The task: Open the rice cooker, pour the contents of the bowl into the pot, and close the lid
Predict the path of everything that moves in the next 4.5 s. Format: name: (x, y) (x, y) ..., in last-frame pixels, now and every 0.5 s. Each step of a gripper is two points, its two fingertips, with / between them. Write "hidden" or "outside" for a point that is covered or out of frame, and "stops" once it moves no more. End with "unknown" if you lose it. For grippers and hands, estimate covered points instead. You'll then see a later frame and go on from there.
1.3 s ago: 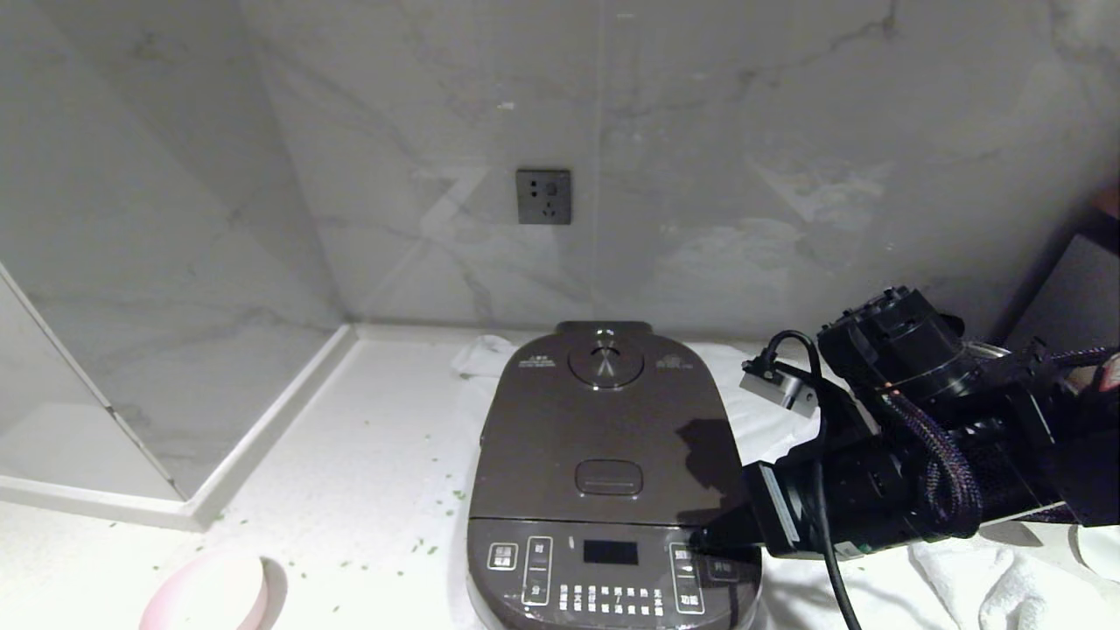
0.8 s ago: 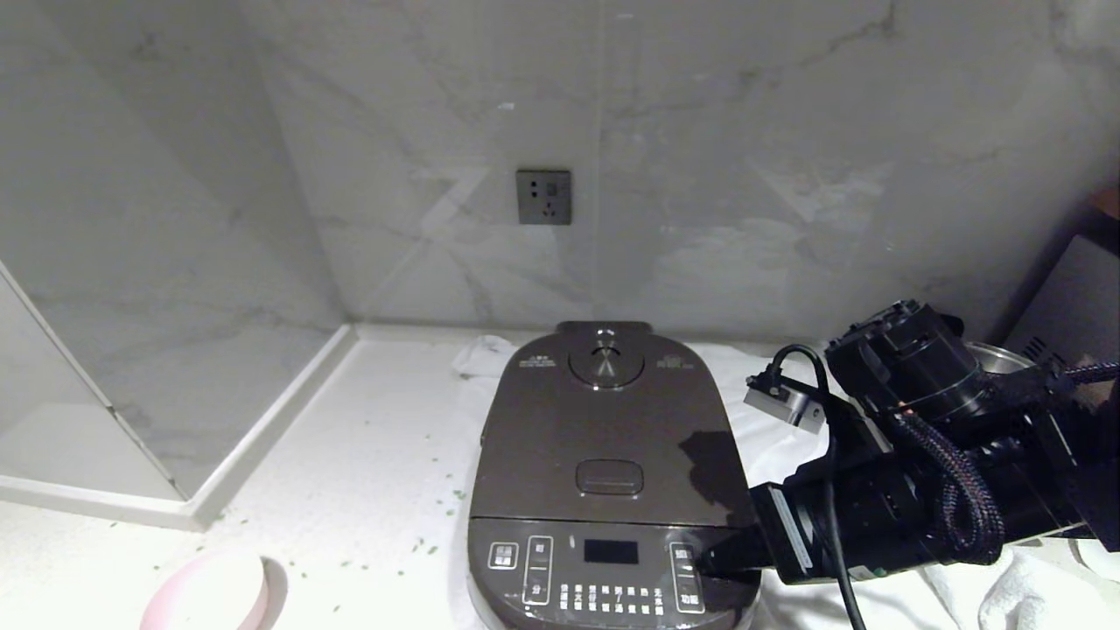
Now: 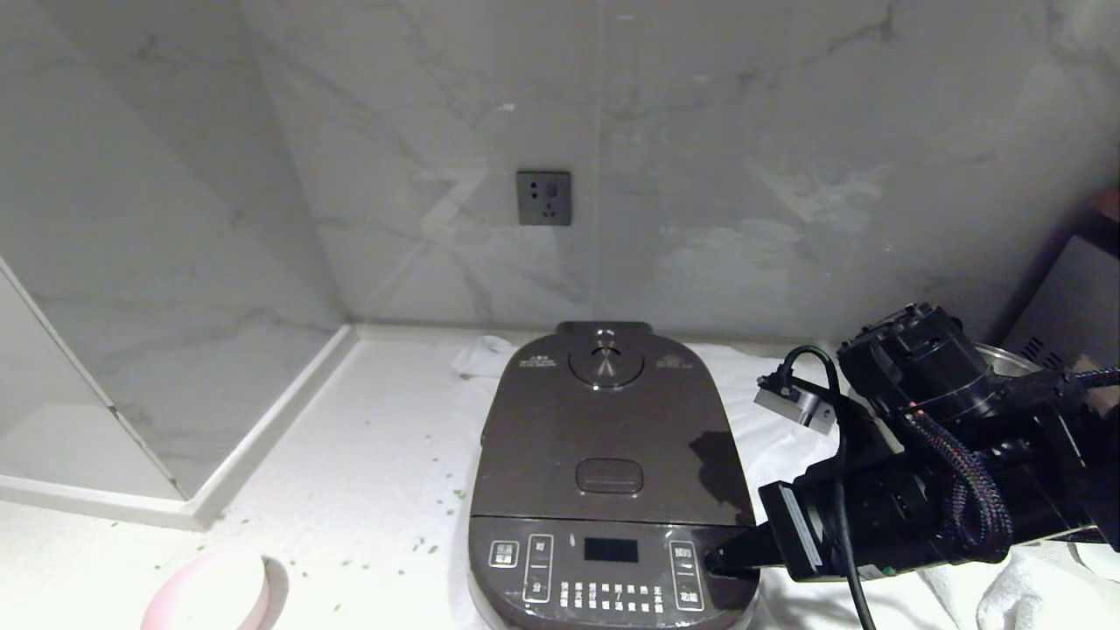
robot's right gripper: (717, 572)/(719, 572) (713, 580)/(714, 580) (727, 525)/(729, 525) (811, 452)/(812, 452) (966, 372)/(967, 372) outside outside outside outside outside

